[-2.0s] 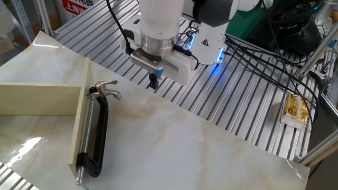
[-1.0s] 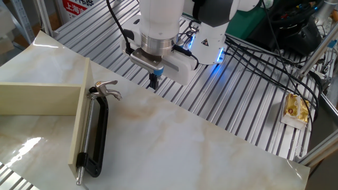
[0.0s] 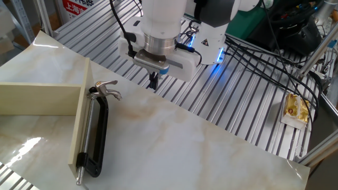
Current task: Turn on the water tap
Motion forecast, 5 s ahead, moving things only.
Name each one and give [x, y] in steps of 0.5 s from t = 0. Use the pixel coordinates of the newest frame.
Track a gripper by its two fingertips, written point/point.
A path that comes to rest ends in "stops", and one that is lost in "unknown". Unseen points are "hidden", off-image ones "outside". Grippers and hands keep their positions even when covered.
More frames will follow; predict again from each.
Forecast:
gripper: [154, 87]/[154, 87] [150, 86]/[150, 86] [146, 85]/[146, 85] [132, 87]/[132, 87] [119, 91]/[119, 91] [116, 100]/[116, 100] [116, 98]/[116, 98] stops

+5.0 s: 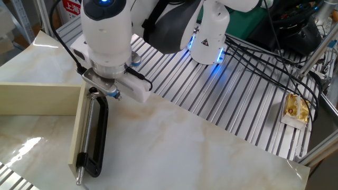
gripper: [115, 96]/[115, 96] [115, 95]/[115, 95] [116, 96]/[116, 96] [118, 103]/[118, 103] [115, 100]/[115, 100] [116, 98]/[116, 98] [116, 96]/[116, 96] [116, 96]/[116, 96] [117, 97]/[117, 97] [111, 93]/[111, 93] [117, 90]/[117, 90]

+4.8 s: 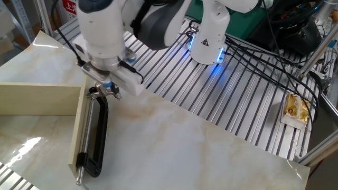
gripper: [115, 91]/[115, 91] [115, 86]/[115, 86] [113, 85]/[113, 85] [111, 84]/[111, 84] [111, 84]/[111, 84] [115, 79]/[115, 79] [115, 77]/[115, 77] [112, 76]/[112, 76] [109, 75]/[109, 75] [108, 75]/[108, 75] [106, 74]/[106, 74]

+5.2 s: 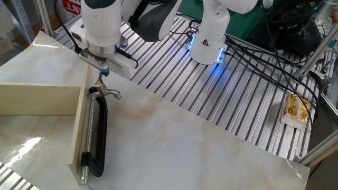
gripper: [106, 74]/[106, 74] [105, 74]/[105, 74] [104, 73]/[104, 73] [105, 74]/[105, 74] [107, 74]/[107, 74] [114, 75]/[114, 75] [124, 76]/[124, 76] [125, 71]/[125, 71] [125, 71]/[125, 71] [120, 65]/[120, 65] [125, 66]/[125, 66]

